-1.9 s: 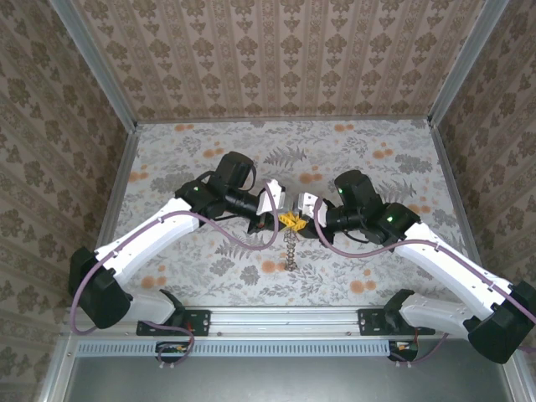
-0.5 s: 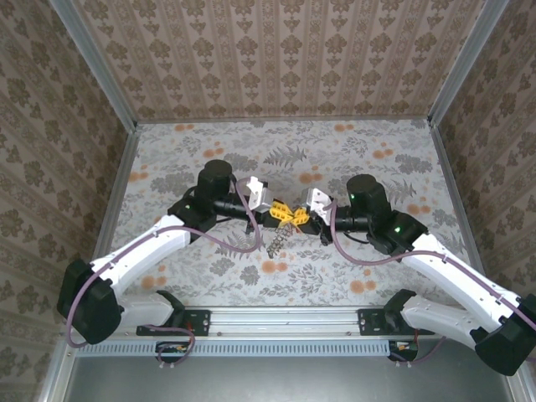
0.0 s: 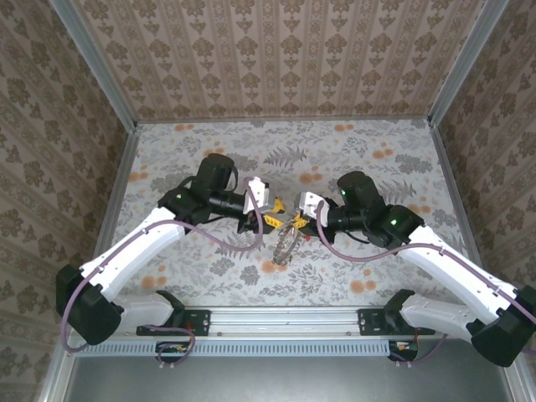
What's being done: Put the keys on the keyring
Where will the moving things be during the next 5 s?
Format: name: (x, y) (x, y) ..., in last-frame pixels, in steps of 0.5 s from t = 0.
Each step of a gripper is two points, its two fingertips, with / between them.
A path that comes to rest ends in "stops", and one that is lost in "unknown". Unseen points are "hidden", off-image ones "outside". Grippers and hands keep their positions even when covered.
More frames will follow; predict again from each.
key with red tag: (306, 235) (297, 234) (292, 220) (295, 229) (293, 226) (295, 223) (294, 225) (296, 225) (295, 225) (297, 228) (301, 230)
robot's left gripper: (283, 213)/(283, 225) (290, 222)/(290, 223) (286, 218)/(286, 218) (289, 217)/(289, 217) (291, 217)/(291, 217) (291, 218)/(291, 218) (292, 218)/(292, 218) (292, 215)/(292, 215) (292, 215)/(292, 215) (293, 214)/(293, 214) (287, 205)/(286, 217)

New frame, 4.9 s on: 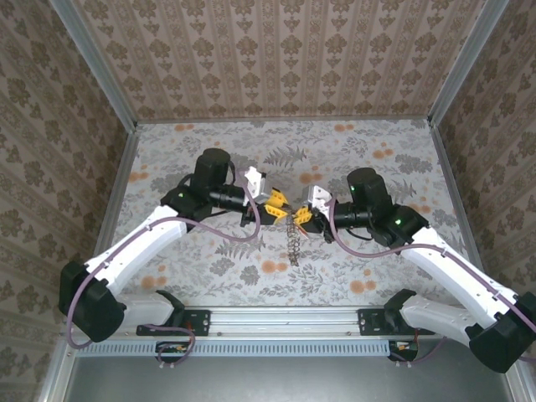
large metal keyring with keys: (292, 237) (287, 235) (283, 233) (281, 232) (284, 236) (285, 237) (285, 237) (294, 234) (291, 236) (287, 235) (289, 222)
key with red tag: (301, 231) (299, 227) (296, 223) (295, 220) (297, 218) (297, 217) (297, 216) (299, 214) (299, 217) (297, 216) (294, 195)
robot's left gripper: (288, 207)/(287, 215) (289, 214)/(288, 225) (288, 220)/(288, 220) (288, 213)/(288, 213) (292, 213)/(292, 213) (293, 214)/(293, 214) (291, 213)/(291, 213) (290, 212)/(290, 212) (288, 217)/(288, 217) (289, 216)/(289, 217) (263, 187)/(268, 206)
robot's right gripper: (294, 221)/(294, 220) (290, 224)/(290, 223) (290, 225)/(291, 220) (295, 228)/(297, 218) (292, 221)/(294, 213) (294, 222)/(296, 214) (295, 224)/(298, 213) (293, 213)/(293, 212) (300, 216)/(301, 215) (300, 212)/(300, 211) (304, 193)/(304, 192)

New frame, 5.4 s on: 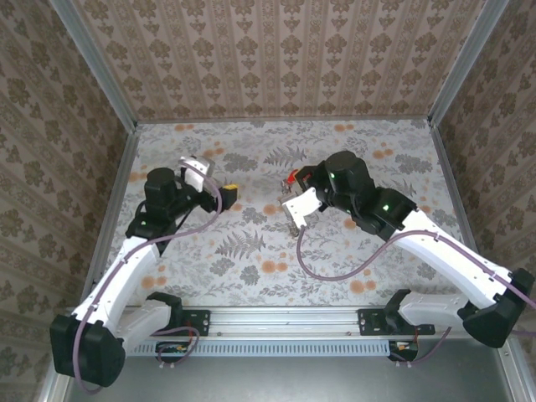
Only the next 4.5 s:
large metal keyring with keys: (291, 211) (264, 202) (199, 226) (247, 219) (285, 207) stops
key with red tag: (291, 178) (255, 174) hidden hidden hidden hidden (317, 197) stops
robot's left gripper: (211, 169)/(236, 185) (157, 187)/(184, 177) (141, 187)/(167, 170) (150, 189)/(177, 173) (163, 186)/(191, 176) (157, 187)/(187, 179) (151, 187)/(184, 187) (166, 199)/(195, 202) (162, 186)/(191, 186) (163, 188)/(191, 188)
robot's right gripper: (296, 176)/(296, 175) (261, 172)/(261, 172) (210, 199)/(209, 198) (264, 192)/(264, 191) (314, 197)/(315, 196) (336, 189)/(339, 182) (357, 166)/(391, 153) (353, 204)/(383, 199) (360, 183)/(389, 183) (361, 184)/(390, 185)

